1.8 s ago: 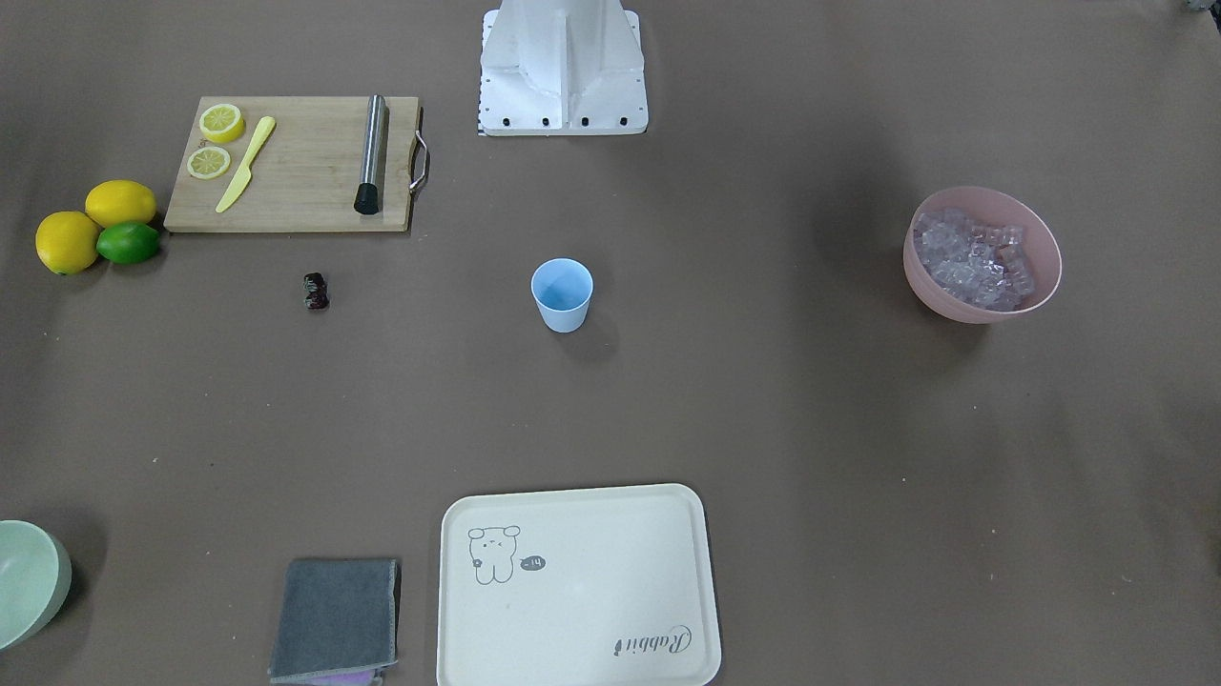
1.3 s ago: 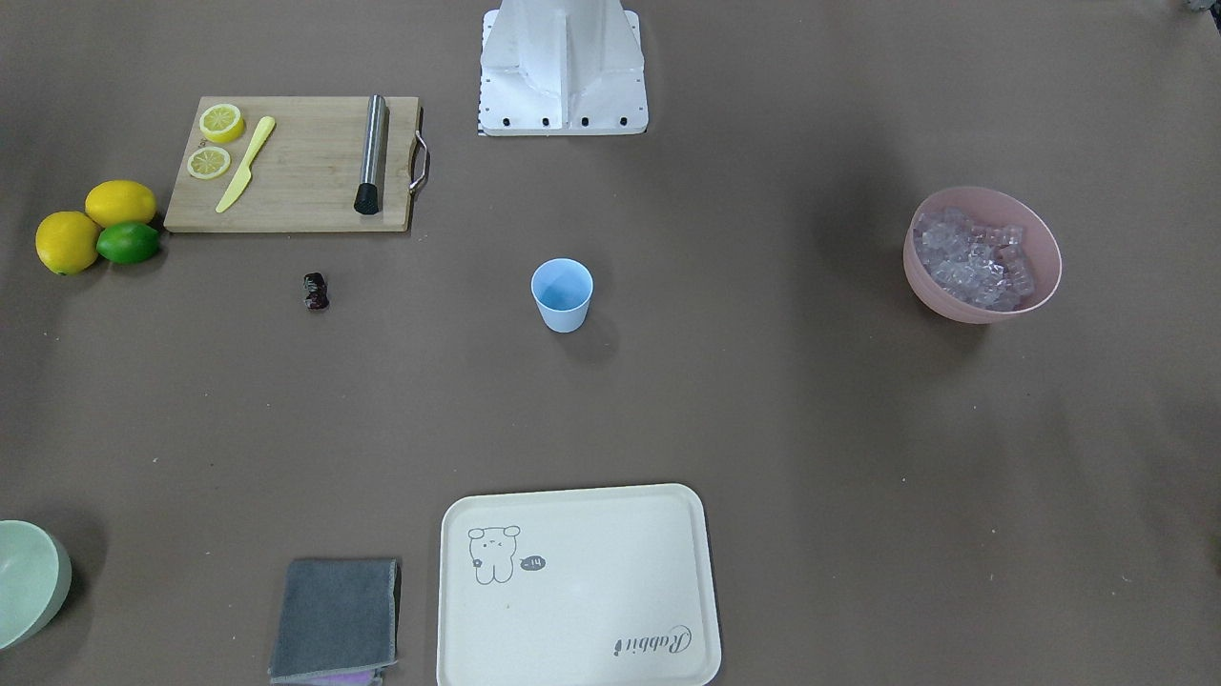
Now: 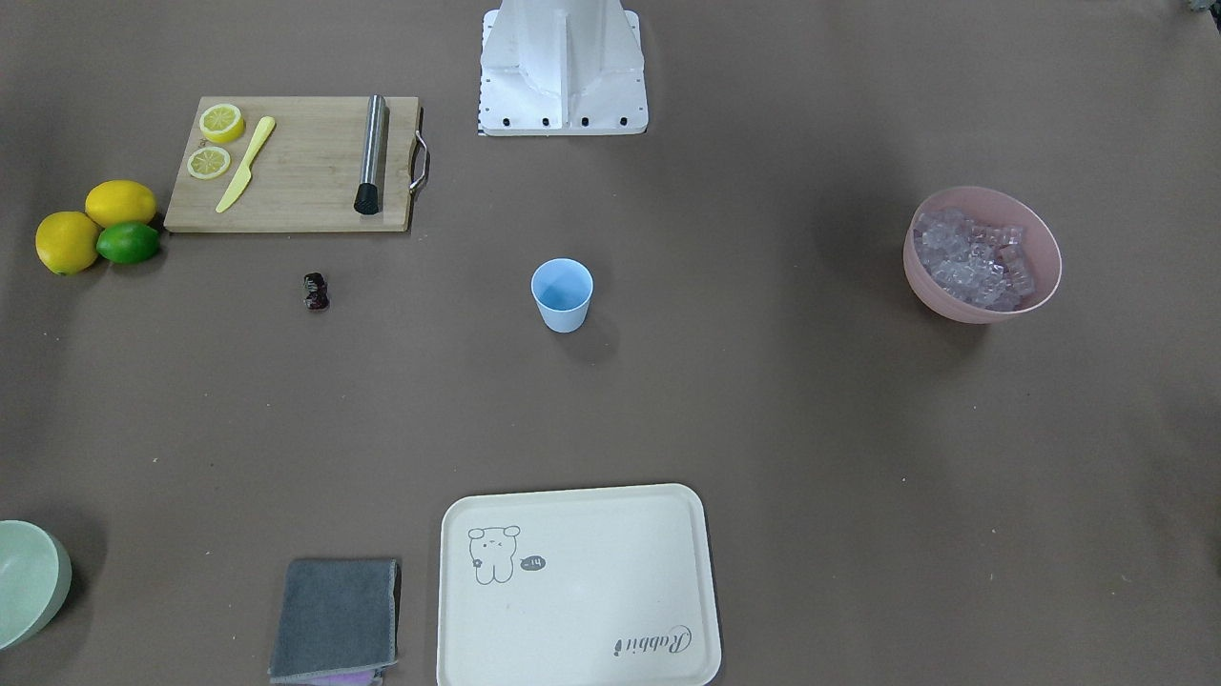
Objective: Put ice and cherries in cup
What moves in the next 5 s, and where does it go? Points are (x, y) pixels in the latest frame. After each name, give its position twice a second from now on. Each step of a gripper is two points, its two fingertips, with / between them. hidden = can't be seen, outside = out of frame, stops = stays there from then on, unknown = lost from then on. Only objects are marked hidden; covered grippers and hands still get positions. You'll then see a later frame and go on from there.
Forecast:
robot's left gripper: outside outside (1189, 310)/(1105, 280) (1064, 299)/(990, 274) (1019, 252)/(955, 223) (1015, 244)/(962, 205) (1038, 256)/(988, 216) (1037, 257)/(993, 222) (1029, 254)/(988, 219) stops

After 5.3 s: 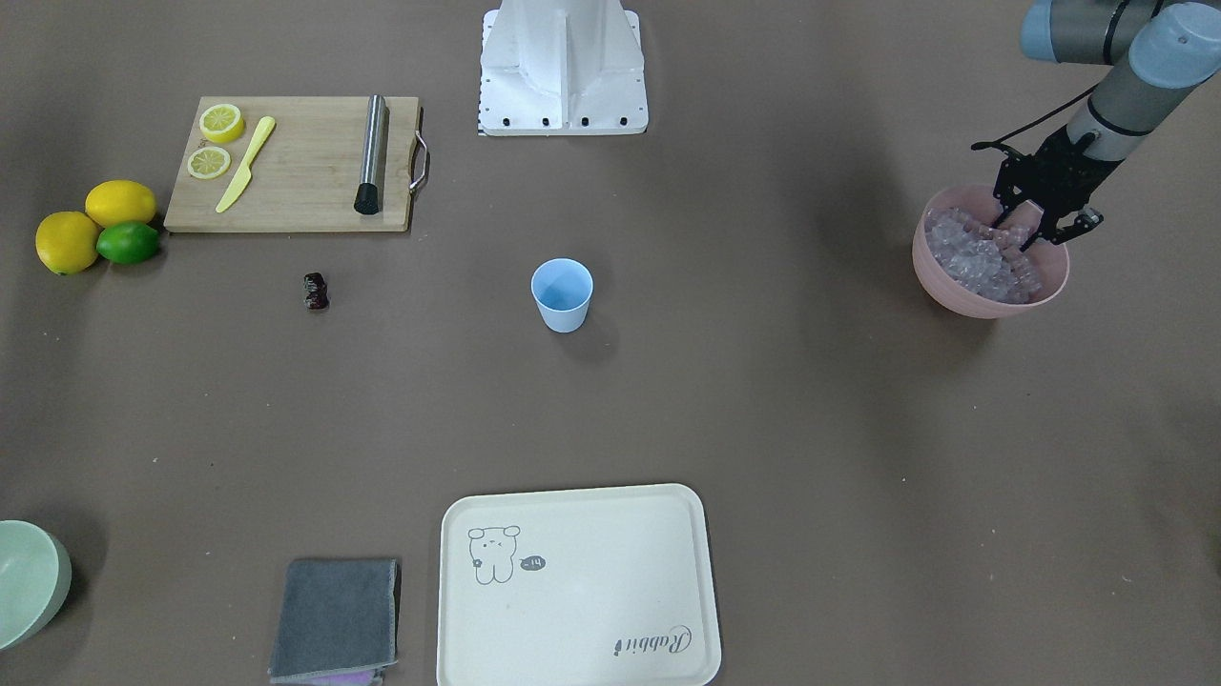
clear ice cube: (1013, 240) (1016, 252) (1020, 264) (999, 274) (855, 272) (710, 271) (597, 280) (562, 274) hidden hidden hidden
robot's left gripper: (1027, 248)/(997, 224) (1019, 243)/(1003, 230) (1019, 245)/(1002, 231) (1023, 289)/(1002, 274) (922, 296)/(898, 284) (722, 282)/(699, 275) (604, 288)/(581, 284) (571, 283)/(548, 279) (574, 268)/(528, 259) (642, 260)/(576, 242) (823, 246)/(758, 220)

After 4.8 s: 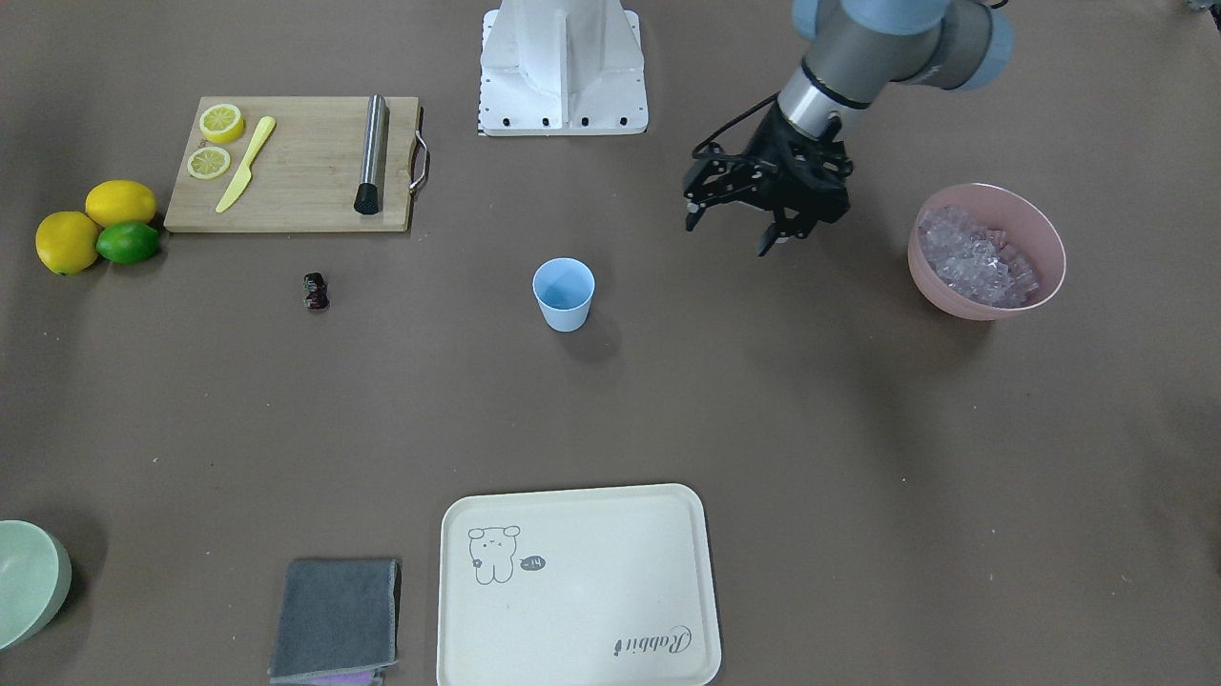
robot's left gripper: (753, 252)/(688, 229) (942, 231)/(878, 202) (1014, 230)/(956, 198) (1016, 252)/(959, 222) (1006, 262)/(955, 235) (997, 256)/(957, 233) (1006, 254)/(972, 232) (1003, 257)/(979, 243) stops

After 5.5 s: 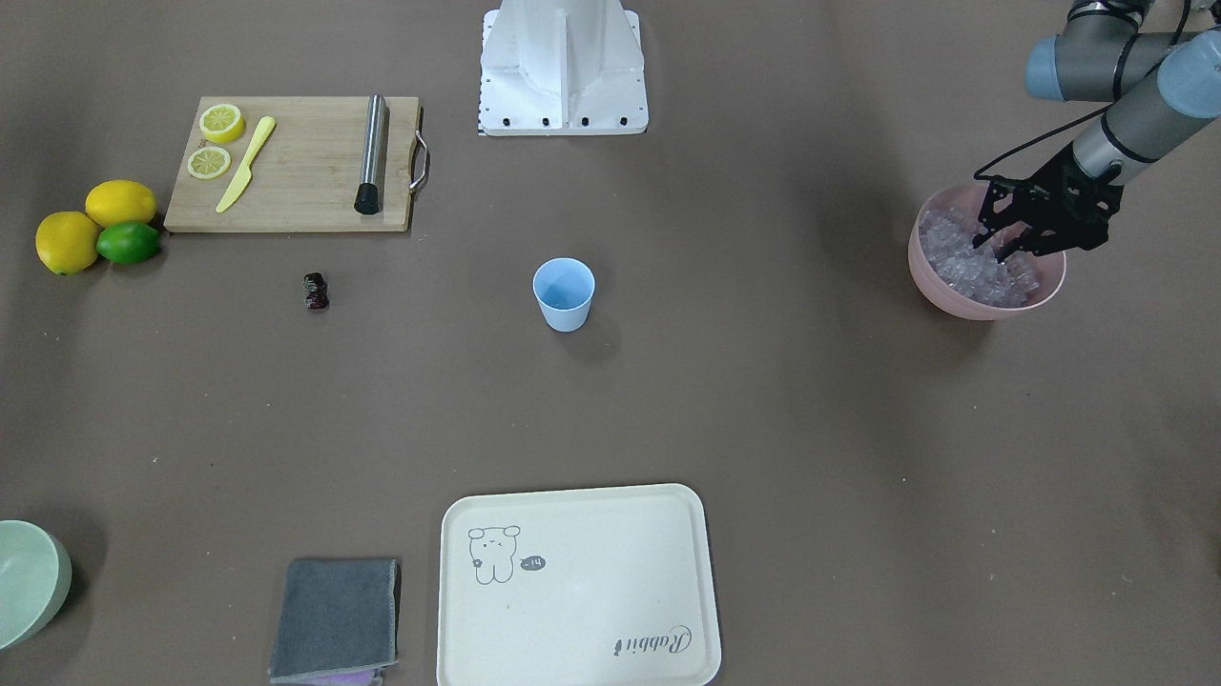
clear ice cube: (988, 250) (990, 246) (992, 242) (951, 258) (859, 268) (730, 273) (602, 279) (570, 286) (570, 293) stops
robot's left gripper: (995, 257)/(975, 245) (990, 255)/(975, 246) (999, 244)/(985, 234) (981, 256)/(966, 247) (847, 281)/(832, 273) (652, 290)/(637, 285) (585, 280)/(568, 276) (594, 276)/(553, 265) (660, 242)/(596, 222) (857, 228)/(792, 199) (993, 229)/(931, 198)

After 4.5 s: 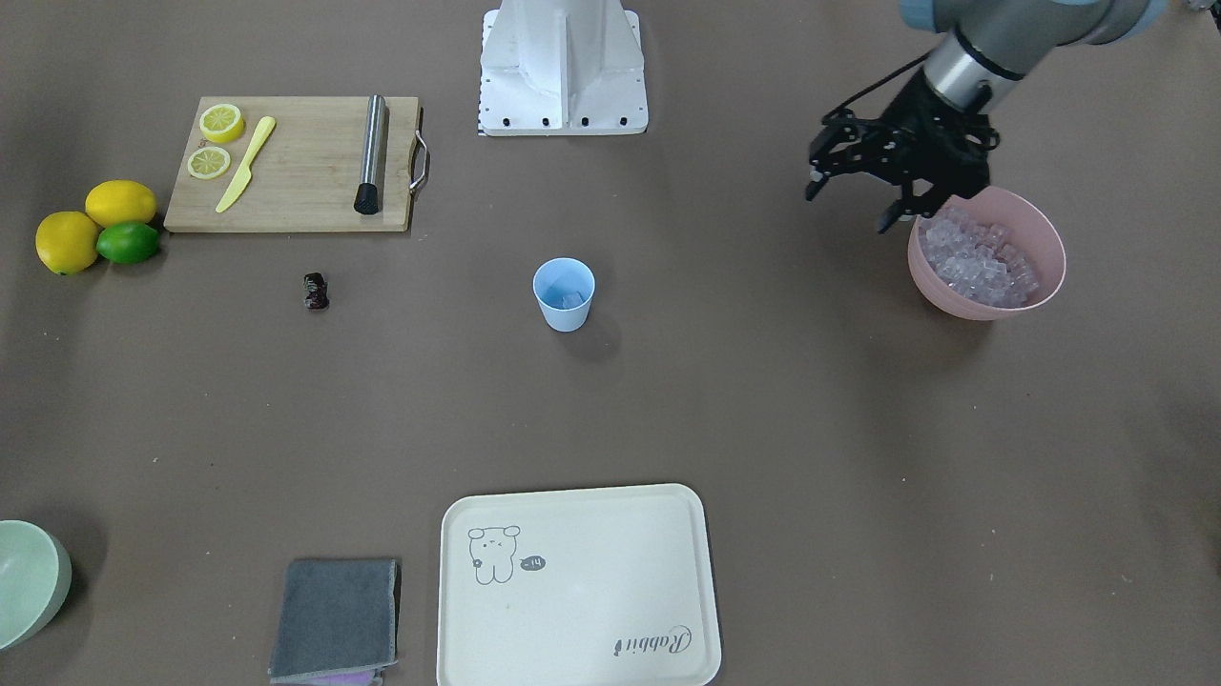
robot's left gripper: (873, 229)/(809, 198) (998, 229)/(936, 199) (1025, 246)/(963, 221) (1007, 250)/(949, 229) (986, 264)/(937, 244) (982, 266)/(939, 248) (978, 269)/(936, 251) (974, 274)/(933, 256) (972, 274)/(935, 258) (968, 272)/(938, 259) (963, 266)/(937, 254)

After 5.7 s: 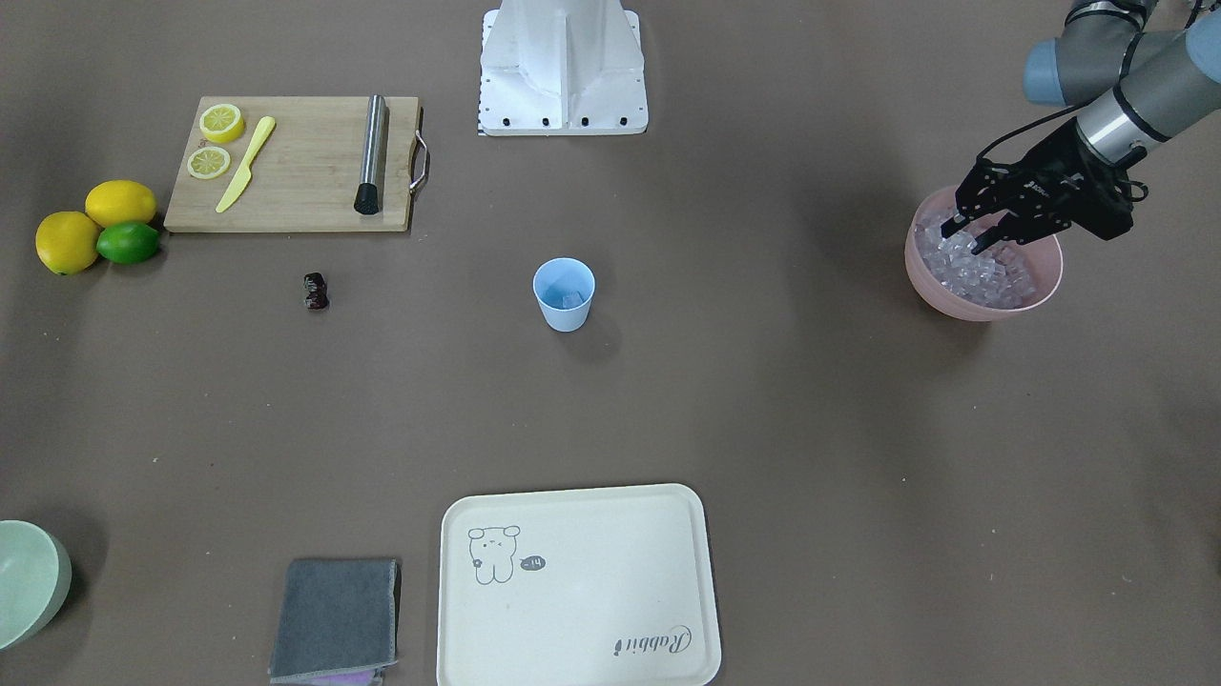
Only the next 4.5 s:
clear ice cube: (958, 242) (907, 257) (817, 269) (657, 277) (626, 283) (595, 288) (565, 293) stops
robot's left gripper: (969, 249)/(944, 235) (951, 257)/(926, 242) (833, 277)/(808, 264) (656, 277)/(628, 268) (589, 270)/(559, 262) (592, 271)/(551, 261) (609, 264)/(548, 248) (719, 222)/(651, 203) (982, 238)/(903, 219) outside/(1178, 216)
robot's right gripper: outside outside outside outside outside outside outside outside outside (76, 334)/outside

